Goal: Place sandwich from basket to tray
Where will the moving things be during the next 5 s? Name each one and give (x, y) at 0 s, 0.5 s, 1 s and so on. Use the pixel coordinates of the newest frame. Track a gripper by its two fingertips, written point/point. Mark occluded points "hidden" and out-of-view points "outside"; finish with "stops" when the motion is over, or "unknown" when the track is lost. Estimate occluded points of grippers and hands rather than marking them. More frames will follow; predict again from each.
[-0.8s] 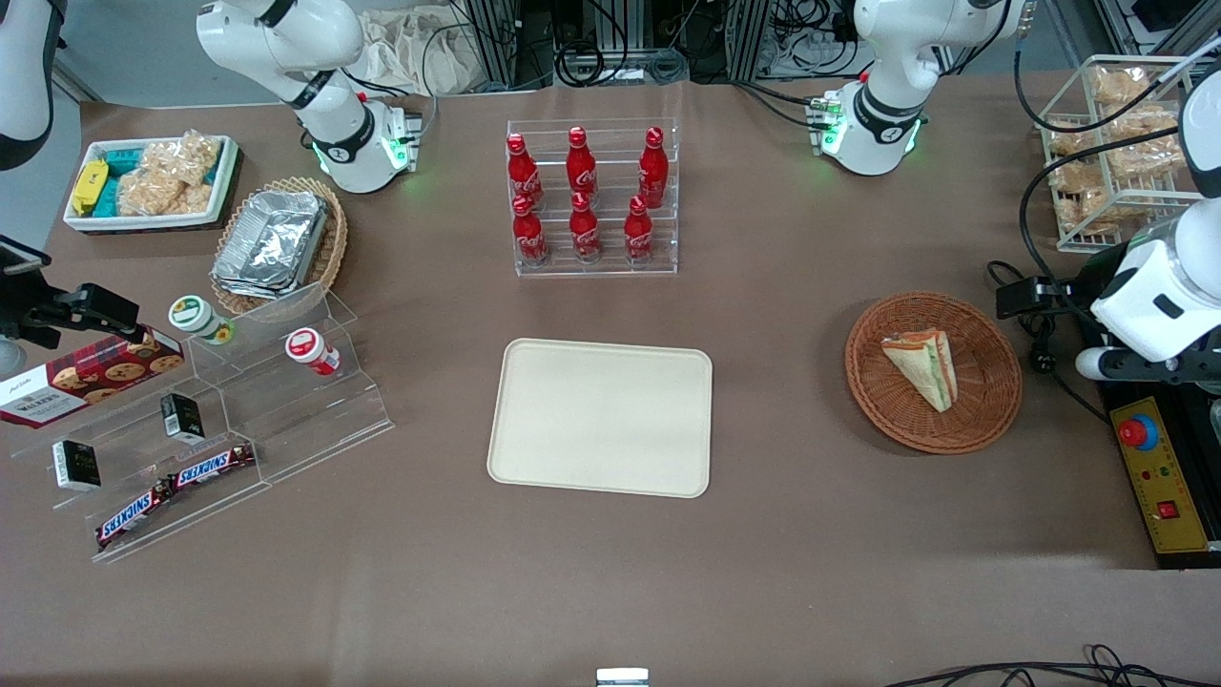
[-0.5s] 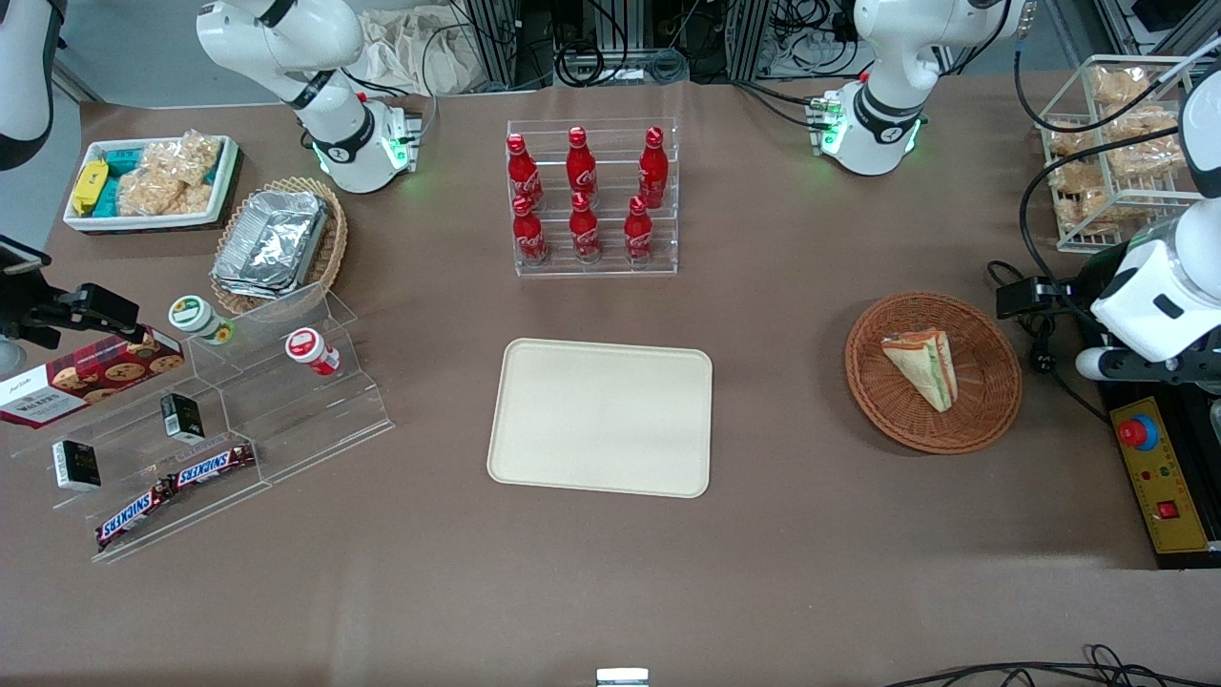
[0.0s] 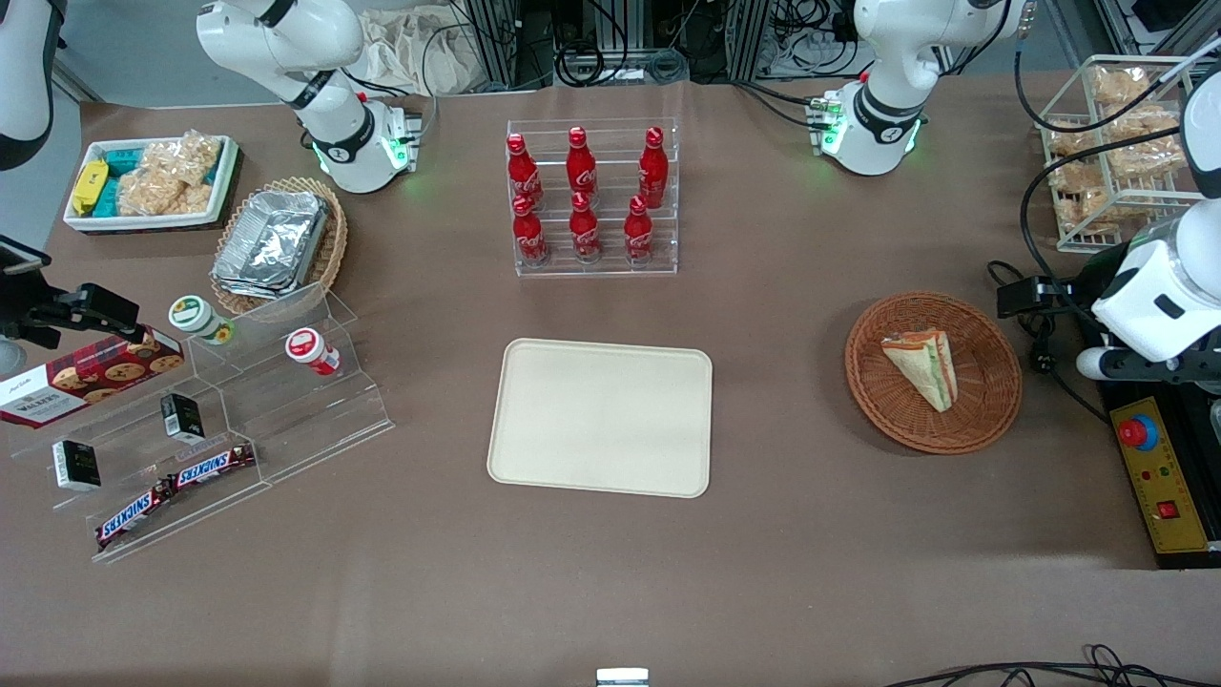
triangular sandwich: (923, 365) (923, 365) (923, 365) (923, 365) (923, 365) (923, 365) (924, 364) (927, 362) (930, 360) (914, 357) (881, 355)
gripper: (1000, 315)/(1075, 315) (988, 318)/(1059, 318) (953, 345)/(1015, 343) (954, 373)/(1009, 359) (932, 379)/(980, 359) (919, 379)/(962, 358) (915, 379)/(956, 358) (915, 375)/(945, 360) (914, 366)/(928, 359) (937, 355)/(950, 350) (868, 352)/(882, 348)

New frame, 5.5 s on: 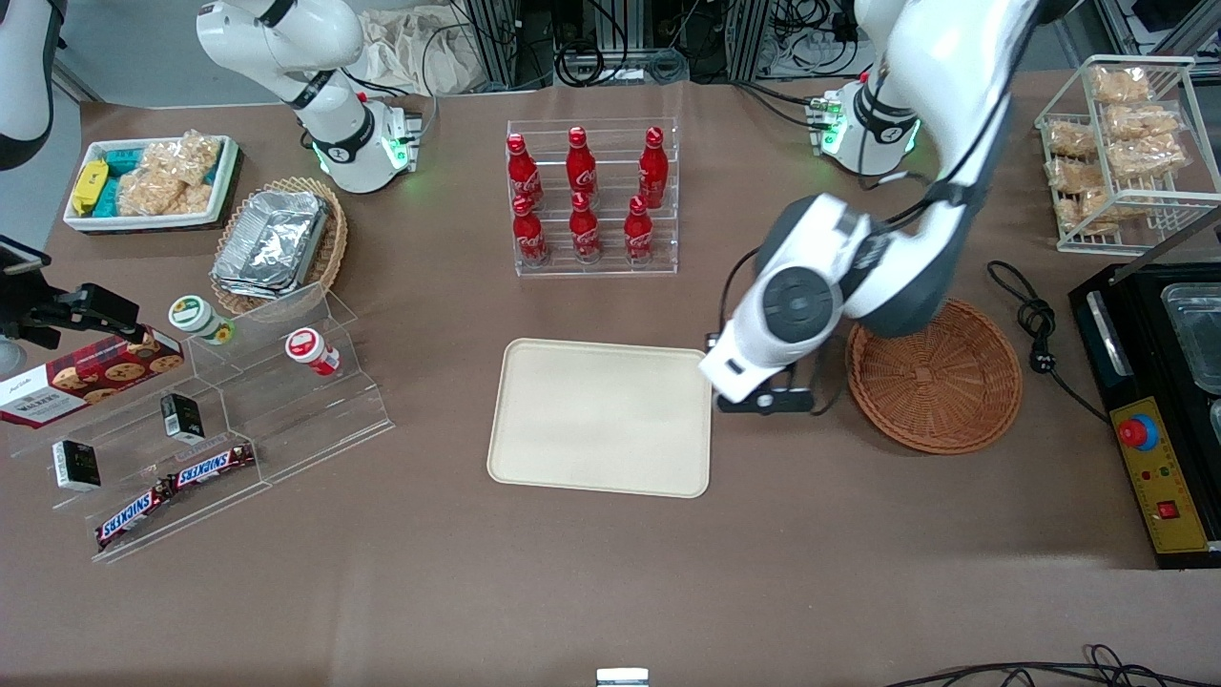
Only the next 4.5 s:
gripper: (741, 355)/(753, 354) (695, 385)/(705, 385) (682, 401)/(691, 402) (670, 400)/(697, 402) (688, 397)/(741, 400) (722, 398)/(780, 397) (742, 403)/(801, 399) (838, 390)/(905, 383) (951, 370)/(1024, 363) (973, 353)/(1049, 350)

